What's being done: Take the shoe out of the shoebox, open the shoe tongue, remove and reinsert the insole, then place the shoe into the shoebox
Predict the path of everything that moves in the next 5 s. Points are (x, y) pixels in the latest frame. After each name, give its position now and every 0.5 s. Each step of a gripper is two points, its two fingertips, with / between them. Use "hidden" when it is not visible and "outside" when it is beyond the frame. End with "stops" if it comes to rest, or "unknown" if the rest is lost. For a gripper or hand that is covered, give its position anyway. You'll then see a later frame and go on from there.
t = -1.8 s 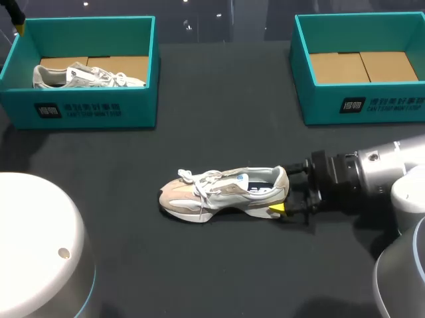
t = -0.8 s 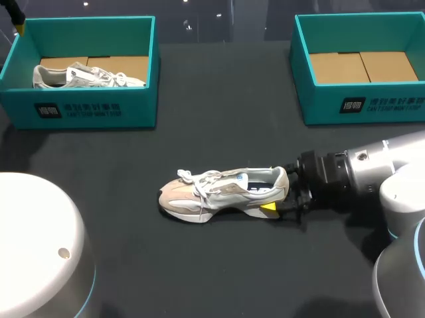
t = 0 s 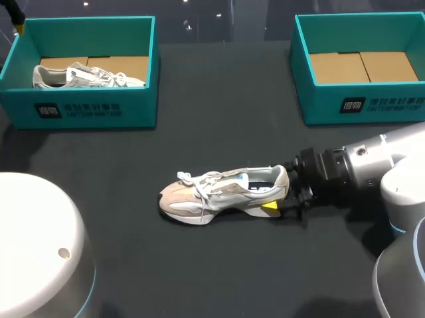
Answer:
robot's left gripper: (18, 34)/outside (26, 42)/outside (42, 63)/(4, 76) (49, 66)/(20, 86) (63, 82)/(55, 107) (69, 100)/(81, 123) (81, 108)/(111, 124) (107, 137)/(147, 143) (134, 139)/(175, 141) (155, 146)/(196, 148) (193, 158)/(232, 160)

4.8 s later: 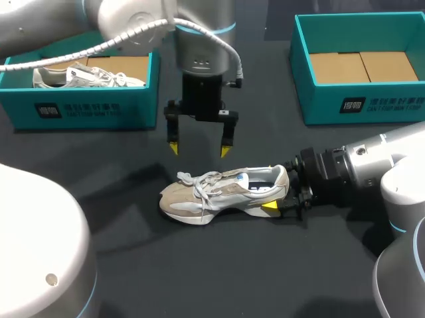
robot's left gripper: (179, 152)/(219, 154) (203, 157)/(241, 161) (211, 165)/(249, 169) (219, 173)/(254, 179) (220, 180)/(253, 187) (218, 184)/(243, 191) (221, 185)/(235, 190) (223, 179)/(235, 185) (231, 179)/(232, 180) (205, 177)/(206, 178) (179, 188)/(180, 188)

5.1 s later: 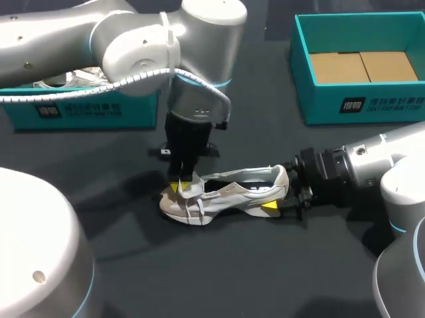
robot's left gripper: (177, 190)/(178, 190) (158, 199)/(171, 200) (160, 189)/(181, 189) (184, 155)/(207, 161) (214, 145)/(214, 145) (227, 142)/(227, 142) (242, 157)/(242, 157) (243, 167)/(243, 167) (251, 185)/(251, 185) (242, 194)/(242, 194) (241, 198)/(241, 202)

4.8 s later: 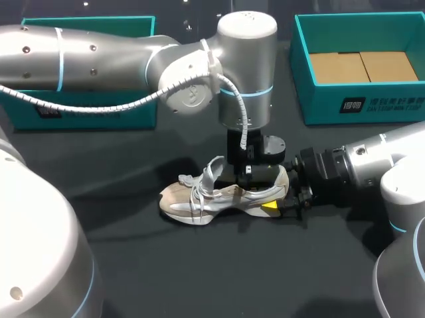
blue insole: (227, 196) (227, 196) (227, 196) (227, 196) (225, 195) (223, 189) (227, 184) (232, 182) (238, 179) (244, 177) (244, 177)
robot's left gripper: (242, 199)/(242, 199) (241, 197)/(241, 205) (237, 198)/(237, 204) (236, 197)/(236, 198) (232, 192)/(232, 193) (228, 187)/(228, 188) (232, 181)/(232, 182) (248, 173)/(248, 173) (251, 166)/(251, 167) (256, 161)/(259, 175) (259, 163)/(263, 177)

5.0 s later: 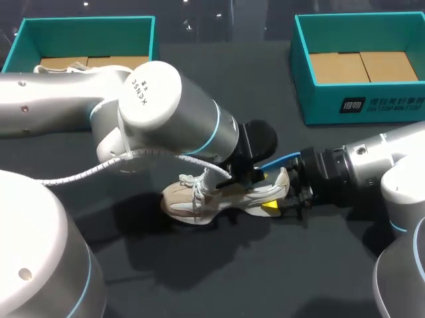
blue insole: (244, 177) (244, 177) (244, 177) (248, 173) (254, 167) (260, 155) (263, 142) (262, 131) (245, 134) (228, 138) (208, 135)
robot's left gripper: (259, 163)/(263, 177) (259, 163)/(263, 176) (260, 168)/(262, 178) (265, 169)/(266, 171) (282, 159)/(283, 161) (277, 153)/(278, 154) (302, 126)/(303, 127) (283, 120)/(283, 122) (272, 124)/(273, 126) (247, 124)/(247, 125) (224, 123)/(224, 125)

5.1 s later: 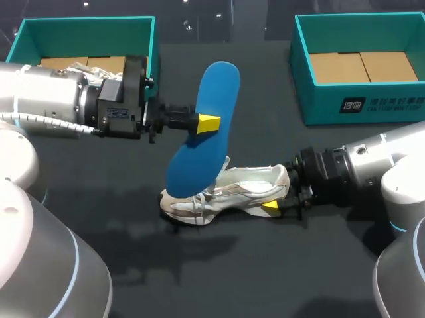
robot's left gripper: (219, 123)/(220, 124) (213, 119)/(213, 121) stops
robot's right gripper: (263, 208)/(260, 183) (263, 208)/(260, 183) (263, 208)/(260, 183) (263, 208)/(260, 183) (272, 207)/(270, 179) (283, 197)/(283, 169) (283, 197)/(288, 169) (281, 196)/(287, 167) (277, 197)/(282, 167) (266, 187)/(269, 155) (250, 184)/(252, 155)

